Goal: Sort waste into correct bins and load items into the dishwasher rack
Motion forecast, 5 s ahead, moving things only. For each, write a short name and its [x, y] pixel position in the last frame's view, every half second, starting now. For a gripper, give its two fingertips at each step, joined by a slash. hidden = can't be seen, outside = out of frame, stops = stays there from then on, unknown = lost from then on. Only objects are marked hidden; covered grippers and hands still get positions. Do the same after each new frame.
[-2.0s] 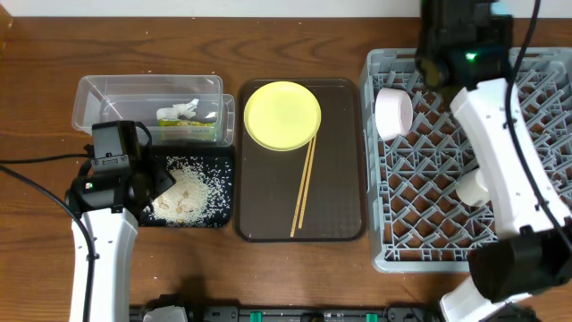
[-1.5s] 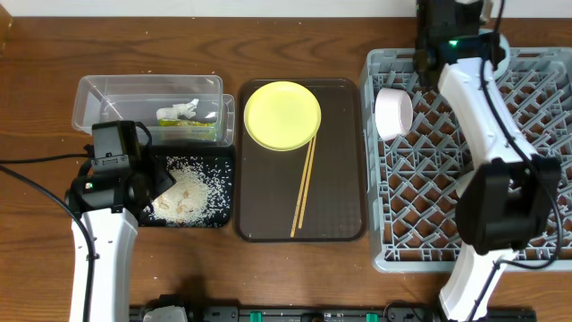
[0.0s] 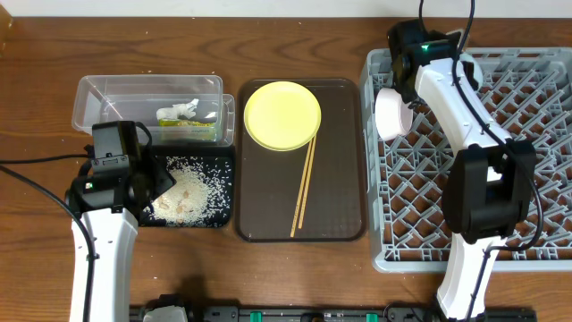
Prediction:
light blue bowl: [462, 75] [452, 90] [442, 104] [438, 110] [438, 110] [438, 110] [438, 110] [438, 110] [438, 110] hidden hidden
yellow plate: [282, 115] [282, 115] [282, 115] [282, 115] [279, 118] [295, 88] [352, 110] [409, 132] [451, 152] [431, 162] [427, 163]
robot's right gripper: [476, 87]/[476, 87] [424, 86]/[471, 87] [326, 73]/[365, 67] [307, 111]/[334, 108] [316, 113]/[316, 113] [341, 72]/[341, 72] [464, 82]/[464, 82] [519, 108]/[519, 108] [485, 121]/[485, 121] [427, 116]/[473, 102] [343, 98]/[381, 86]

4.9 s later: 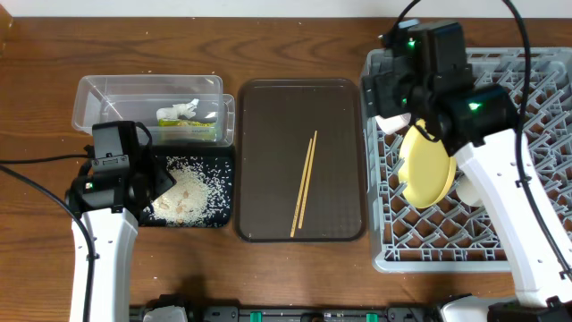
wooden chopstick: [308, 179] [308, 179] [308, 179] [309, 179] [313, 180] [319, 181] [347, 178] [392, 173] [393, 185] [382, 193] [382, 193]
robot's right gripper: [361, 88]/[402, 77] [310, 160]/[334, 153] [306, 183]/[329, 179] [307, 185]/[331, 182] [311, 187]/[331, 185] [322, 188]/[322, 188] [330, 179]/[330, 179] [394, 173]/[394, 173] [392, 185]/[396, 185] [376, 166]/[400, 164] [303, 160]/[330, 152]

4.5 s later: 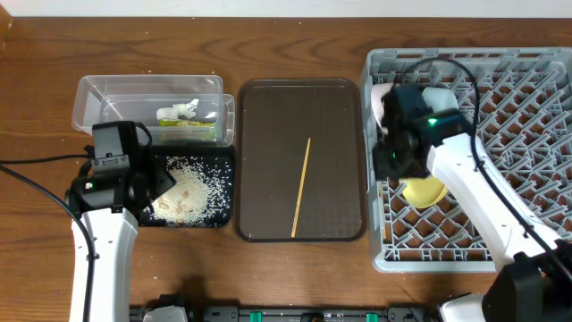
wooden chopstick: [301, 188] [305, 187] [308, 187] [322, 186] [350, 185] [378, 183] [390, 182] stops
robot's left gripper: [134, 195]/[159, 176] [134, 196]/[159, 177] [134, 196]/[159, 177] [135, 196]/[159, 177] [134, 196]/[159, 177] [133, 197]/[161, 175] [156, 190]/[195, 175] [153, 203]/[194, 192] [143, 212]/[191, 202] stops
robot's right gripper: [376, 166]/[400, 164] [303, 160]/[330, 152] [297, 195]/[311, 192] [323, 183]/[323, 183] [377, 161]/[377, 161] [387, 172]/[396, 172] [355, 138]/[393, 133] [385, 148]/[434, 147] [413, 204]/[465, 205] [416, 225]/[468, 226] [424, 211]/[476, 215]

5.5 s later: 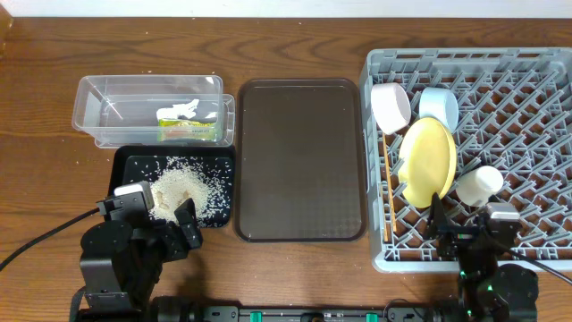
robot's left gripper: [143, 212]/[191, 202] [143, 212]/[191, 202] [143, 212]/[191, 202] [143, 212]/[191, 202] [143, 212]/[191, 202] [149, 216]/[195, 208] [150, 184]/[194, 177] stops
robot's right gripper: [435, 192]/[489, 195] [431, 177]/[484, 178] [420, 182]/[471, 181] stops

